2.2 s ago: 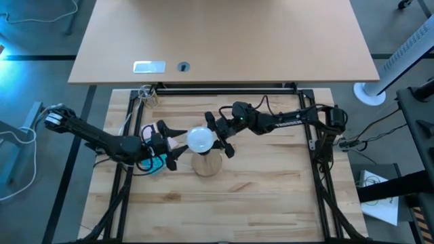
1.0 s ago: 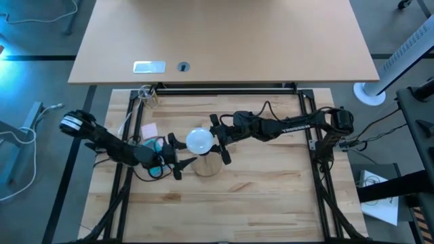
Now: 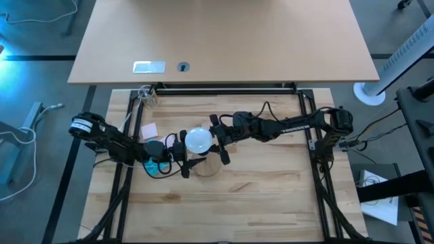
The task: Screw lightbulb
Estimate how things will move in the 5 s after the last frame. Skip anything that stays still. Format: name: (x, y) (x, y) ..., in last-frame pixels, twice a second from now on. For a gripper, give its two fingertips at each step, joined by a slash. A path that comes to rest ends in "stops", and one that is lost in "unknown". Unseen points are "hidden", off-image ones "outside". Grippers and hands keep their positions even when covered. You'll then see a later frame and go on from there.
white light bulb: (199, 140) (199, 140) (199, 141) (198, 141) (198, 142) (198, 142) (198, 142) (198, 143) (198, 142) (193, 135) (192, 128)
lamp socket with round wooden base: (205, 158) (205, 158) (205, 158) (205, 158) (205, 159) (205, 159) (205, 159) (205, 158) (205, 156) (203, 151) (198, 143)
robot's left gripper: (206, 146)/(207, 158) (206, 145)/(207, 157) (196, 151)/(194, 163) (197, 153)/(191, 163) (205, 150)/(199, 160) (206, 151)/(201, 161) (207, 146)/(205, 157) (212, 150)/(204, 160) (209, 153)/(205, 158) (209, 141)/(207, 147) (205, 135)/(204, 141)
robot's right gripper: (199, 151)/(197, 144) (198, 151)/(197, 144) (198, 151)/(197, 144) (198, 151)/(196, 143) (198, 150)/(196, 143) (198, 151)/(196, 143) (198, 150)/(196, 143) (198, 150)/(196, 143) (198, 150)/(196, 143) (195, 141)/(194, 134) (194, 131)/(194, 124)

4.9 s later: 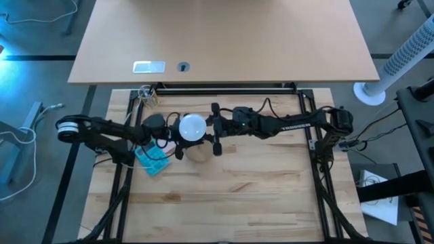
white light bulb: (193, 128) (192, 126) (192, 123) (195, 123) (203, 139) (216, 151) (220, 155) (216, 152) (211, 145) (203, 135) (198, 123)
lamp socket with round wooden base: (198, 144) (198, 143) (198, 142) (199, 144) (202, 153) (207, 160) (208, 165) (208, 164) (207, 159) (205, 152) (205, 142)
robot's left gripper: (205, 136)/(204, 142) (206, 134)/(205, 140) (205, 134)/(204, 141) (205, 136)/(203, 143) (208, 146)/(207, 152) (221, 158)/(218, 164) (220, 164)/(218, 166) (220, 162)/(218, 164) (213, 155)/(212, 158) (212, 148)/(211, 151) (210, 134)/(210, 137)
robot's right gripper: (194, 134)/(194, 126) (193, 129)/(193, 121) (192, 128)/(193, 121) (193, 125)/(193, 117) (202, 149)/(198, 142) (219, 163)/(212, 157) (220, 163)/(213, 157) (215, 159)/(208, 152) (207, 150)/(202, 143) (201, 143)/(198, 135) (195, 130)/(195, 123)

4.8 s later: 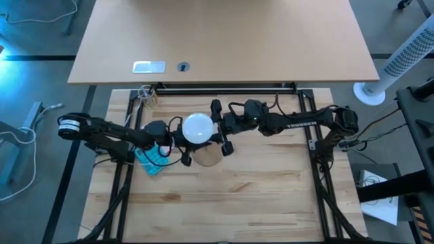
white light bulb: (198, 129) (199, 114) (200, 100) (199, 102) (199, 104) (199, 110) (197, 114) stops
lamp socket with round wooden base: (205, 147) (204, 135) (202, 125) (204, 126) (204, 127) (201, 130) (200, 134) stops
robot's left gripper: (212, 140)/(212, 143) (207, 124)/(207, 127) (209, 113)/(210, 115) (210, 116)/(214, 124) (210, 115)/(213, 125) (209, 118)/(211, 129) (202, 126)/(204, 137) (201, 128)/(198, 139) (207, 130)/(199, 138) (205, 125)/(200, 134) (194, 123)/(197, 133)
robot's right gripper: (197, 136)/(195, 128) (194, 120)/(195, 113) (197, 109)/(200, 102) (197, 110)/(200, 104) (197, 111)/(200, 105) (197, 116)/(200, 110) (193, 124)/(195, 117) stops

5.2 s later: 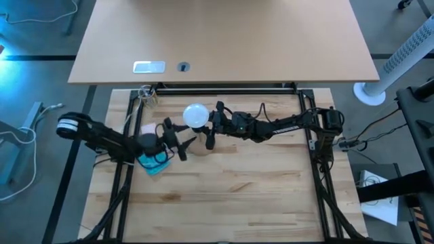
white light bulb: (196, 116) (196, 115) (197, 115) (197, 115) (197, 115) (196, 115) (196, 119) (198, 119) (197, 112) (200, 107) (200, 105)
lamp socket with round wooden base: (199, 136) (199, 136) (199, 136) (199, 136) (199, 136) (199, 136) (201, 139) (203, 142) (201, 135) (201, 129) (201, 126)
robot's left gripper: (192, 126)/(197, 136) (198, 123)/(206, 131) (196, 119)/(205, 126) (198, 121)/(205, 125) (199, 122)/(204, 126) (200, 123)/(205, 126) (203, 127)/(207, 131) (206, 131)/(209, 136) (199, 122)/(204, 127) (197, 113)/(202, 117) (201, 113)/(205, 117)
robot's right gripper: (193, 126)/(195, 119) (193, 125)/(195, 118) (193, 125)/(196, 118) (193, 125)/(196, 118) (193, 125)/(196, 118) (193, 126)/(195, 119) (194, 131)/(194, 124) (197, 135)/(195, 129) (194, 126)/(194, 120) (195, 115)/(198, 109) (196, 117)/(200, 111)

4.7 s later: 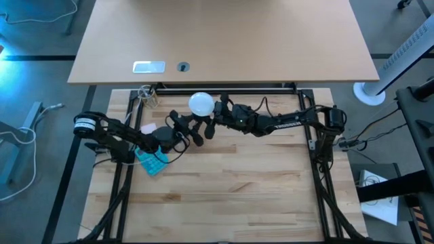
white light bulb: (201, 105) (199, 104) (202, 112) (204, 120) (206, 125) (209, 128) (214, 130) (220, 131) (213, 119) (209, 102) (211, 97)
lamp socket with round wooden base: (201, 126) (201, 126) (203, 135) (204, 144) (205, 148) (205, 151) (206, 152) (207, 152) (205, 143) (202, 128) (203, 122)
robot's left gripper: (199, 112)/(204, 117) (201, 114)/(205, 119) (206, 121)/(209, 127) (210, 131)/(212, 137) (210, 137)/(211, 144) (210, 138)/(211, 145) (215, 140)/(216, 147) (217, 141)/(217, 148) (210, 130)/(212, 136) (202, 111)/(207, 116) (202, 106)/(207, 111)
robot's right gripper: (196, 114)/(199, 108) (195, 121)/(198, 112) (198, 132)/(199, 118) (202, 143)/(199, 128) (207, 149)/(199, 134) (209, 148)/(200, 133) (216, 150)/(206, 138) (215, 146)/(208, 138) (205, 133)/(201, 126) (199, 109)/(201, 102) (202, 104)/(206, 97)

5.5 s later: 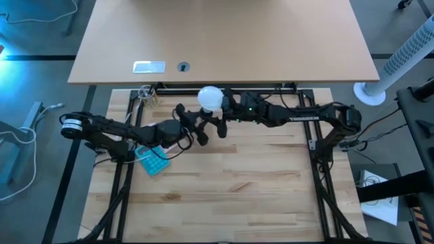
white light bulb: (211, 100) (215, 110) (219, 118) (223, 124) (225, 125) (218, 110) (217, 101) (218, 95) (221, 102) (225, 123) (227, 131)
lamp socket with round wooden base: (205, 125) (207, 138) (209, 145) (211, 149) (212, 150) (211, 138) (210, 131) (209, 126) (210, 132) (212, 148) (213, 155)
robot's left gripper: (207, 112)/(211, 117) (214, 124)/(216, 130) (219, 137)/(219, 143) (222, 140)/(222, 147) (222, 140)/(222, 147) (217, 124)/(220, 130) (212, 106)/(216, 111) (212, 104)/(216, 109) (220, 119)/(222, 125) (224, 138)/(224, 144) (224, 144)/(223, 151)
robot's right gripper: (202, 117)/(205, 105) (211, 133)/(208, 116) (220, 145)/(209, 128) (222, 145)/(212, 131) (218, 141)/(213, 133) (209, 124)/(208, 116) (206, 106)/(209, 100) (208, 108)/(212, 99) (216, 124)/(217, 106) (220, 139)/(213, 123) (227, 146)/(217, 132)

